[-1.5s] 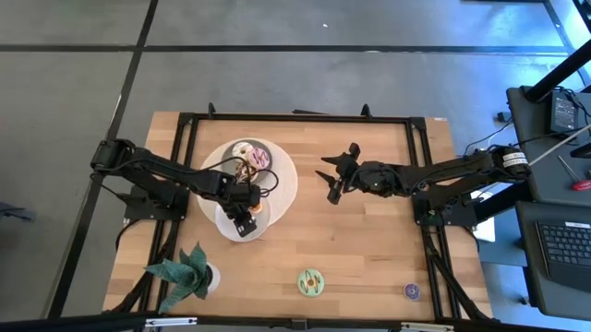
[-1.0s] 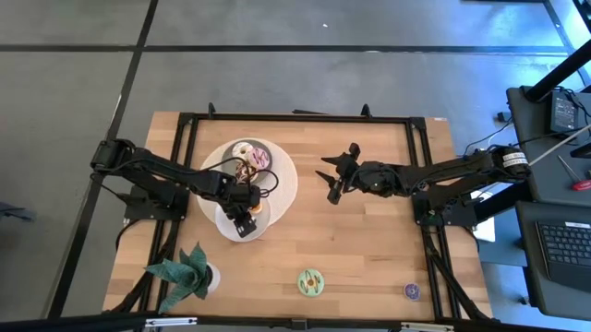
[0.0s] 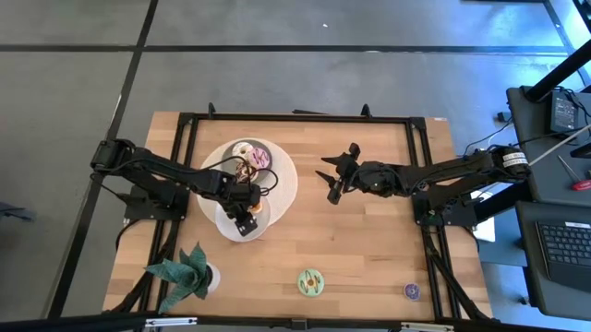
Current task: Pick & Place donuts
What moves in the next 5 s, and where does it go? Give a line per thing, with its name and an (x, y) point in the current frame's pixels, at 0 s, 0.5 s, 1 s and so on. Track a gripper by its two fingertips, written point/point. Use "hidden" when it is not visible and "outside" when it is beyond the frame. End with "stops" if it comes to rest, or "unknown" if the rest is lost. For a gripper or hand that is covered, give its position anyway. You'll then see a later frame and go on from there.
green frosted donut: (310, 282) (310, 282) (310, 282) (310, 282) (310, 282) (310, 282) (310, 282) (310, 282) hidden hidden (314, 169)
robot's left gripper: (247, 221)/(250, 225) (246, 221)/(248, 225) (241, 217)/(244, 221) (239, 215)/(242, 219) (268, 211)/(269, 216) (282, 211)/(282, 216) (281, 217)/(280, 223) (281, 218)/(280, 224) (282, 216)/(282, 221) (288, 197)/(289, 203) (293, 177)/(296, 182)
robot's right gripper: (316, 171)/(321, 160) (316, 171)/(321, 160) (316, 171)/(321, 160) (316, 171)/(321, 160) (319, 197)/(320, 185) (313, 241)/(310, 228) (312, 277)/(308, 265) (313, 278)/(310, 269) (309, 249)/(309, 248) (323, 179)/(323, 178) (318, 171)/(319, 170)

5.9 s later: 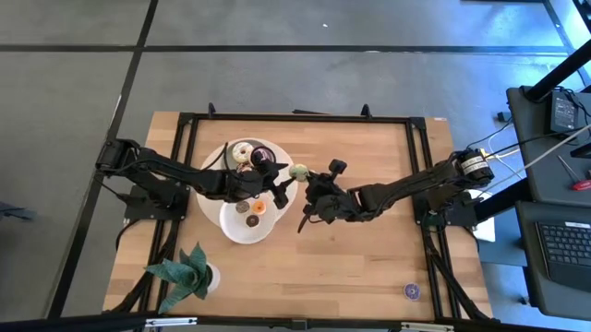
green frosted donut: (299, 172) (296, 174) (296, 174) (277, 172) (257, 169) (244, 167) (240, 165) (237, 163) (236, 163) hidden (235, 163)
robot's left gripper: (289, 165)/(296, 177) (290, 167)/(296, 177) (292, 171)/(294, 174) (290, 172)/(290, 173) (256, 164)/(257, 165) (229, 166)/(230, 166) (231, 163)/(232, 163) (231, 163)/(233, 164) (229, 160)/(232, 162) (226, 158)/(234, 162) (226, 146)/(235, 152)
robot's right gripper: (306, 174)/(307, 172) (304, 175)/(305, 173) (304, 175)/(305, 173) (304, 182)/(307, 174) (325, 185)/(328, 175) (324, 184)/(328, 173) (324, 184)/(328, 173) (325, 184)/(328, 173) (325, 184)/(329, 173) (325, 184)/(329, 173) (338, 193)/(342, 183)

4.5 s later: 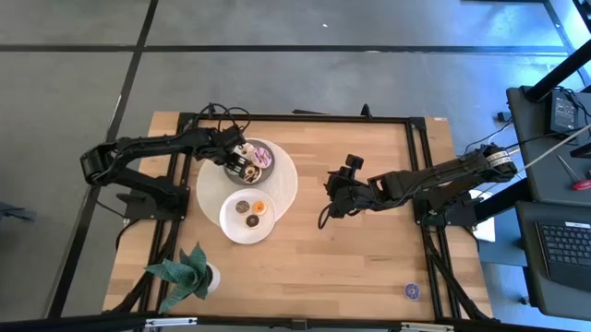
robot's left gripper: (226, 158)/(234, 162) (226, 146)/(235, 152) (245, 146)/(253, 152) (256, 151)/(263, 158) (259, 151)/(266, 157) (262, 155)/(268, 162) (262, 155)/(269, 162) (262, 157)/(269, 163) (262, 157)/(269, 163) (262, 157)/(269, 164) (264, 164)/(270, 172)
robot's right gripper: (325, 184)/(329, 173) (338, 193)/(342, 183) (383, 244)/(389, 235) (402, 277)/(410, 271) (407, 294)/(416, 288) (417, 294)/(422, 285) (413, 293)/(416, 283) (412, 289)/(414, 280) (413, 286)/(413, 283) (385, 274)/(385, 272) (333, 199)/(334, 198)

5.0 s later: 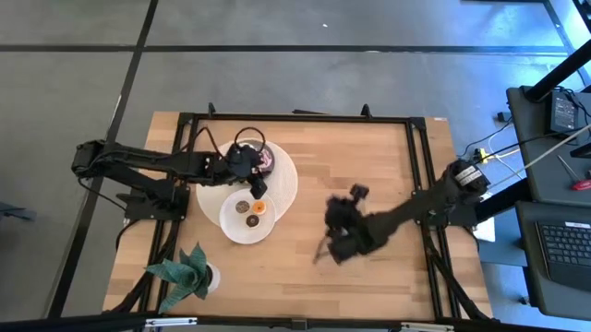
robot's left gripper: (264, 164)/(270, 172) (261, 162)/(268, 170) (265, 163)/(272, 172) (272, 160)/(278, 169) (270, 156)/(277, 165) (271, 157)/(277, 166) (273, 160)/(275, 163) (273, 161)/(274, 162) (251, 202)/(251, 202) (236, 217)/(236, 218) (238, 223)/(238, 224)
robot's right gripper: (333, 199)/(334, 198) (318, 154)/(319, 153) (284, 152)/(284, 152) (280, 155)/(280, 154) (279, 159)/(279, 158) (278, 160)/(278, 160) (278, 160)/(278, 160) (279, 164)/(284, 154) (305, 186)/(307, 173) stops

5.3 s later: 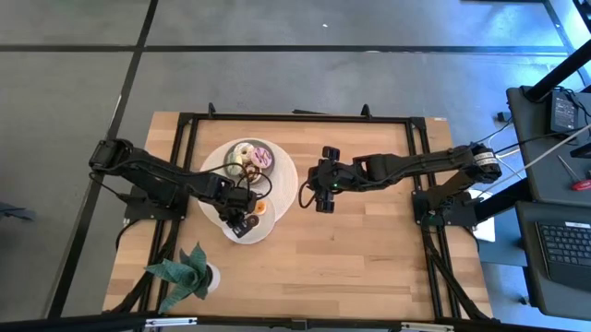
robot's left gripper: (238, 223)/(238, 224) (238, 223)/(238, 224) (237, 222)/(240, 225) (235, 219)/(240, 224) (233, 218)/(240, 226) (233, 215)/(241, 224) (230, 209)/(238, 219) (261, 197)/(260, 211) (251, 181)/(249, 196) (237, 180)/(232, 197) (240, 182)/(237, 198)
robot's right gripper: (308, 186)/(310, 173) (308, 187)/(310, 173) (308, 187)/(310, 173) (308, 187)/(310, 174) (309, 187)/(311, 174) (309, 187)/(311, 174) (315, 183)/(317, 170) (333, 188)/(335, 176) (354, 187)/(356, 175) (370, 184)/(371, 172) (373, 182)/(374, 170)

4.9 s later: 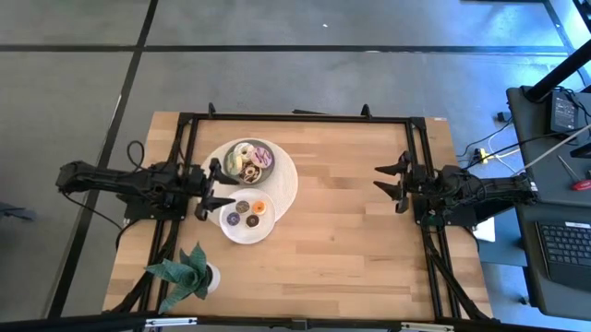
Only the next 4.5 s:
robot's left gripper: (240, 185)/(236, 200) (236, 182)/(232, 198) (234, 175)/(232, 190) (234, 174)/(232, 189) (233, 169)/(234, 183) (231, 162)/(234, 175) stops

